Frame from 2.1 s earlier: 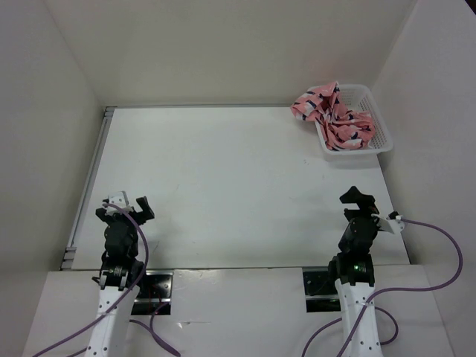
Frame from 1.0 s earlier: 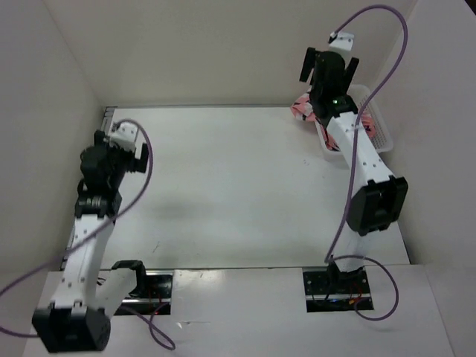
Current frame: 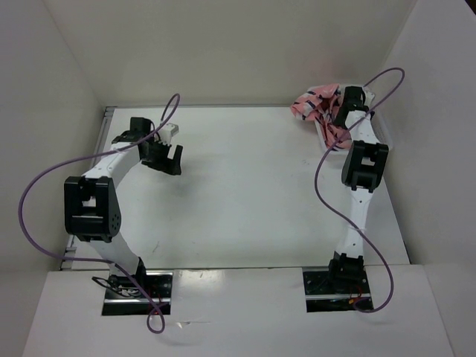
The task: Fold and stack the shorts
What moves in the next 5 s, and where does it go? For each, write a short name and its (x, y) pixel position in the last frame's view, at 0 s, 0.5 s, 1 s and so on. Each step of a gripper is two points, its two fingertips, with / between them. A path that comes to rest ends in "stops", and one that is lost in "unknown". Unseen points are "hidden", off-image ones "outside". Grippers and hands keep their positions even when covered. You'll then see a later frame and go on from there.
pink shark-print shorts: (338, 119) (336, 102) (333, 68) (244, 132) (226, 184) (225, 186) (225, 186) (221, 175) (218, 137) (237, 144) (249, 193)
robot's left gripper: (162, 166)/(180, 173) (162, 163)/(180, 170) (145, 137)/(168, 146) (131, 131)/(157, 140) (158, 144)/(180, 155) (215, 123)/(232, 137) (204, 142)/(219, 153) (212, 163)/(212, 163) (204, 94)/(204, 94) (204, 116)/(208, 122) (181, 157)/(194, 181)
robot's right gripper: (343, 127)/(358, 133) (353, 123)/(353, 123) (355, 28)/(355, 28) (260, 89)/(267, 87) (229, 156)/(253, 145) (264, 189)/(288, 190) (273, 193)/(294, 197) (269, 195)/(281, 197) (279, 163)/(279, 163) (306, 145)/(309, 146) (284, 162)/(304, 169)

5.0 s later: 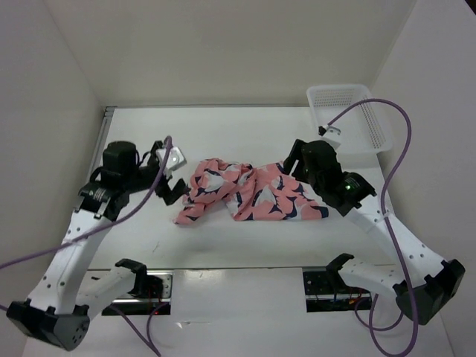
pink shark-print shorts: (249, 193) (249, 193) (250, 195) (253, 199) (253, 198) (250, 191) (242, 175) (244, 177) (242, 172) (240, 149) (234, 127)
robot's left gripper: (178, 163)/(192, 187) (175, 136)/(195, 145) (146, 177)/(169, 175) (162, 180)/(183, 184) (169, 184)/(189, 190) (174, 185)/(193, 194) (189, 184)/(203, 199) (206, 187)/(219, 205) (206, 187)/(206, 187) (167, 91)/(167, 91) (175, 154)/(175, 154)
robot's right gripper: (285, 162)/(305, 168) (225, 161)/(247, 160) (188, 172)/(209, 166) (203, 164)/(225, 157) (198, 171)/(218, 167) (221, 162)/(221, 162) (229, 129)/(229, 129) (231, 135)/(231, 135) (233, 136)/(233, 136) (249, 80)/(249, 80) (269, 147)/(282, 151)

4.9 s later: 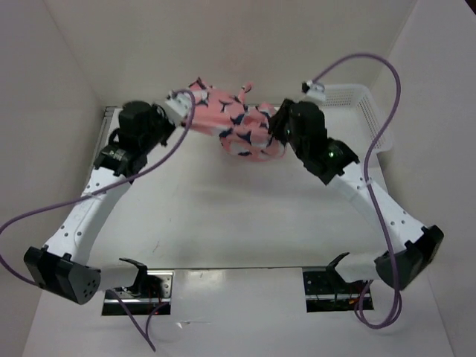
pink shark-print shorts: (234, 123) (233, 150) (232, 176) (222, 147) (236, 143) (242, 167) (234, 196) (236, 202) (236, 202) (230, 196) (227, 191)
robot's left gripper: (169, 120)/(169, 120) (171, 200)/(171, 200) (173, 210)/(173, 210) (155, 155)/(155, 155) (143, 114)/(143, 114) (152, 199)/(152, 199) (141, 200)/(148, 221) (183, 129)/(199, 145) (200, 139)/(214, 151) (194, 152)/(194, 152) (157, 155)/(173, 161)
robot's right gripper: (270, 119)/(278, 121) (266, 178)/(286, 187) (264, 182)/(280, 192) (271, 123)/(271, 123) (300, 121)/(300, 121) (294, 181)/(294, 181) (292, 202)/(305, 211) (285, 182)/(289, 183) (276, 188)/(279, 189) (269, 176)/(273, 177) (255, 151)/(270, 153)

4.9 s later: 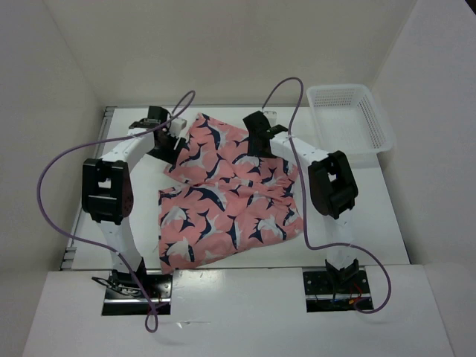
pink shark-print shorts: (227, 191) (227, 191) (227, 191) (227, 191) (226, 189) (227, 178) (234, 199) (232, 209) (229, 218) (227, 225) (227, 225)
robot's left gripper: (159, 157)/(174, 163) (171, 79)/(191, 87) (192, 109)/(209, 115) (200, 123)/(209, 125) (205, 117)/(205, 117) (193, 94)/(193, 94) (201, 175)/(201, 175) (179, 194)/(179, 195) (174, 212)/(175, 215) (162, 211)/(163, 223) (163, 183)/(176, 196)
robot's right gripper: (256, 154)/(269, 155) (287, 145)/(304, 154) (286, 155)/(304, 165) (287, 158)/(302, 168) (294, 161)/(294, 161) (295, 148)/(295, 148) (298, 164)/(298, 164) (288, 184)/(288, 184) (285, 208)/(287, 209) (284, 230)/(296, 233) (272, 215)/(296, 224)

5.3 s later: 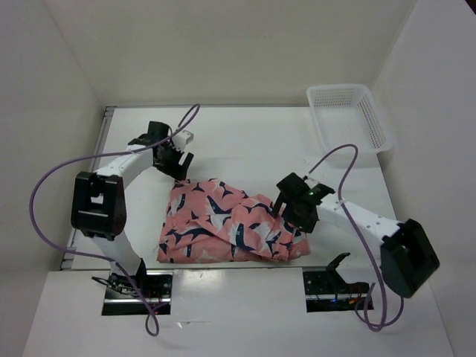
pink shark-print shorts: (227, 225) (223, 214) (217, 193) (216, 177) (216, 177) (214, 177) stops
robot's left gripper: (168, 169)/(185, 178) (182, 191)/(184, 193) (174, 143)/(178, 145) (155, 141)/(170, 149) (160, 175)/(174, 183) (164, 183)/(173, 187) (149, 177)/(164, 182) (156, 185)/(163, 186) (151, 177)/(163, 179) (156, 181)/(160, 182) (159, 182)/(159, 182)
robot's right gripper: (276, 217)/(299, 228) (280, 220)/(287, 223) (266, 181)/(276, 185) (269, 158)/(285, 164) (262, 189)/(278, 198) (259, 196)/(273, 203) (264, 199)/(266, 201) stops

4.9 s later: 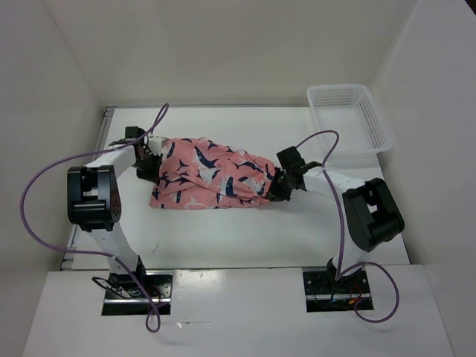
pink shark-print shorts: (210, 176) (213, 173) (218, 176) (220, 177) (222, 178) (225, 180) (227, 181) (227, 181) (234, 177) (240, 173) (233, 171)
robot's left gripper: (159, 182)/(159, 182) (148, 152)/(148, 152) (179, 195)/(179, 195) (172, 195)/(172, 195) (166, 195)/(166, 195) (165, 198)/(165, 198) (161, 203)/(167, 219) (168, 181)/(183, 197) (169, 202)/(182, 217) (184, 160)/(199, 176) (186, 188)/(201, 198)
robot's right gripper: (265, 199)/(265, 199) (274, 178)/(274, 178) (274, 183)/(286, 189) (273, 188)/(286, 194) (274, 192)/(274, 192) (291, 183)/(291, 183) (292, 191)/(307, 202) (283, 191)/(298, 207) (286, 194)/(286, 194) (300, 171)/(300, 171) (247, 155)/(247, 155)

